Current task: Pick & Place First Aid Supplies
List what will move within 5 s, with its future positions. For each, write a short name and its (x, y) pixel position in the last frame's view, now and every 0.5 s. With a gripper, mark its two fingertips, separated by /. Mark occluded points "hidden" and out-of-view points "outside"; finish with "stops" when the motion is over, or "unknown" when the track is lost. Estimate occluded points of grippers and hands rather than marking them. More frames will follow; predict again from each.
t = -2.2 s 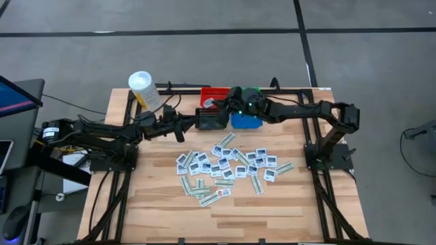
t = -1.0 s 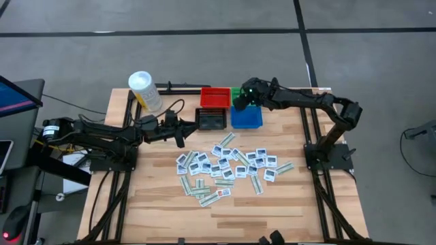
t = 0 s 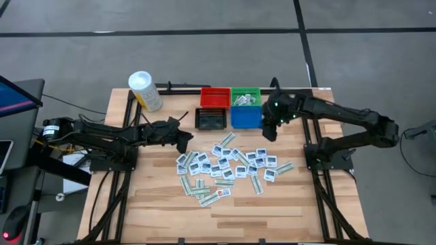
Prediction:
robot's left gripper: (191, 134)/(193, 136) (191, 133)/(193, 135) (190, 141)/(191, 144) (188, 149)/(188, 152) (190, 158)/(190, 160) (186, 164)/(186, 166) (185, 165)/(185, 167) (187, 155)/(187, 157) (186, 164)/(187, 166) (187, 164)/(187, 166) (188, 167)/(188, 170)
robot's right gripper: (259, 128)/(260, 123) (246, 150)/(246, 145) (235, 175)/(234, 171) (227, 192)/(226, 189) (236, 199)/(235, 196) (237, 201)/(236, 198) (232, 195)/(232, 192) (228, 197)/(227, 191) (227, 197)/(225, 189) (228, 198)/(228, 192) (227, 198)/(227, 197)

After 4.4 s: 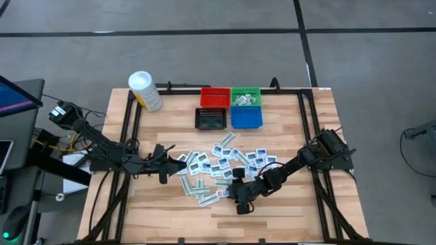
small white and orange packet: (223, 193) (222, 193) (223, 187) (226, 158) (243, 111) (250, 98) (252, 100) stops
robot's left gripper: (187, 164)/(187, 166) (187, 165)/(188, 168) (189, 169)/(190, 171) (189, 168)/(191, 170) (187, 143)/(189, 146) (184, 125)/(186, 126) (187, 125)/(189, 126) (192, 132)/(195, 134) (202, 151)/(202, 153) (200, 166)/(200, 168) (192, 180)/(191, 183)
robot's right gripper: (228, 197)/(228, 191) (228, 197)/(228, 195) (221, 197)/(221, 197) (221, 163)/(221, 163) (242, 106)/(242, 106) (250, 96)/(251, 94) (243, 97)/(246, 92) (249, 104)/(251, 99) (254, 135)/(256, 130) (245, 170)/(246, 165) (237, 198)/(237, 193)

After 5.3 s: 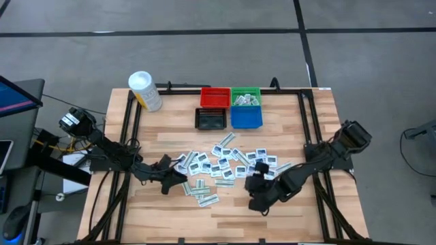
robot's left gripper: (187, 179)/(187, 181) (186, 175)/(186, 177) (187, 164)/(188, 167) (186, 152)/(187, 155) (189, 149)/(191, 151) (205, 149)/(206, 151) (210, 161)/(211, 164) (206, 157)/(207, 161) stops
robot's right gripper: (245, 186)/(246, 181) (233, 185)/(235, 180) (226, 172)/(228, 166) (223, 140)/(225, 136) (222, 138)/(223, 133) (223, 133)/(223, 128) (230, 132)/(231, 127) (249, 142)/(249, 137) (259, 163)/(260, 159) (257, 173)/(256, 168) (256, 180)/(255, 175)

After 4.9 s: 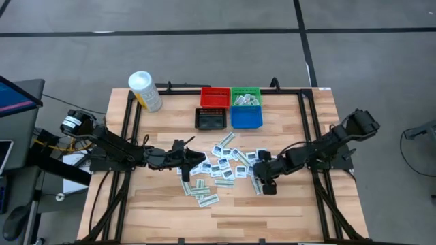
long wrapped bandage: (257, 184) (255, 183) (256, 179) (242, 151) (235, 128) (230, 125) stops
robot's left gripper: (205, 155)/(206, 159) (205, 155)/(206, 159) (205, 155)/(206, 159) (205, 155)/(206, 158) (205, 153)/(206, 156) (209, 131)/(210, 132) (213, 125)/(213, 127) (214, 125)/(215, 128) (221, 128)/(222, 131) stops
robot's right gripper: (256, 179)/(255, 175) (255, 178)/(255, 175) (253, 173)/(253, 173) (242, 142)/(242, 142) (237, 122)/(237, 122) (232, 118)/(232, 118) stops

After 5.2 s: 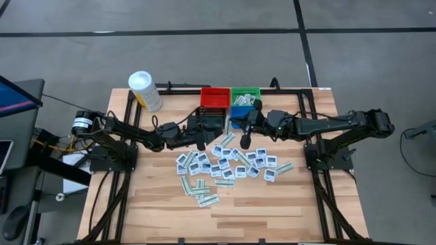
long wrapped bandage: (227, 125) (215, 129) (217, 130) (218, 133) (219, 129) (219, 130) (218, 131) (218, 131) (217, 131) (217, 130) (212, 109)
robot's left gripper: (221, 130)/(222, 133) (221, 132)/(223, 135) (221, 133)/(223, 136) (221, 133)/(223, 136) (221, 137)/(223, 141) (221, 136)/(223, 140) (221, 136)/(223, 139) (222, 137)/(222, 137) (222, 133)/(222, 134) (221, 136)/(221, 136) (214, 112)/(214, 112)
robot's right gripper: (230, 119)/(230, 119) (218, 124)/(218, 124) (220, 125)/(220, 125) (220, 131)/(220, 131) (221, 123)/(221, 123) (221, 124)/(221, 124) (221, 126)/(221, 126) (221, 126)/(221, 126) (220, 129)/(221, 124) (219, 136)/(223, 126) (229, 127)/(232, 117)

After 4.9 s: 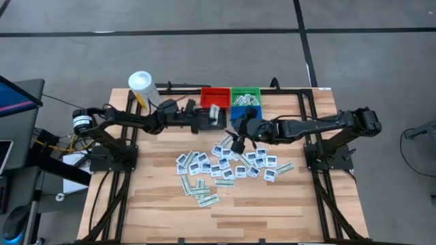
long wrapped bandage: (214, 114) (203, 90) (211, 82) (215, 99) stops
long wrapped bandage: (284, 168) (284, 168) (284, 168) (284, 168) (284, 168) (284, 168) hidden hidden hidden hidden (247, 150)
robot's left gripper: (216, 119)/(216, 119) (206, 95)/(206, 95) (213, 87)/(213, 87) (212, 89)/(214, 92) (216, 104)/(217, 108) (208, 127)/(209, 131) (202, 137)/(202, 140) stops
robot's right gripper: (226, 130)/(230, 121) (235, 107)/(237, 98) (239, 102)/(241, 92) (241, 101)/(243, 92) (244, 108)/(247, 100) (257, 137)/(261, 130) (268, 154)/(273, 149) (277, 171)/(279, 163) (281, 172)/(282, 164) (280, 170)/(280, 168) (258, 166)/(258, 166)

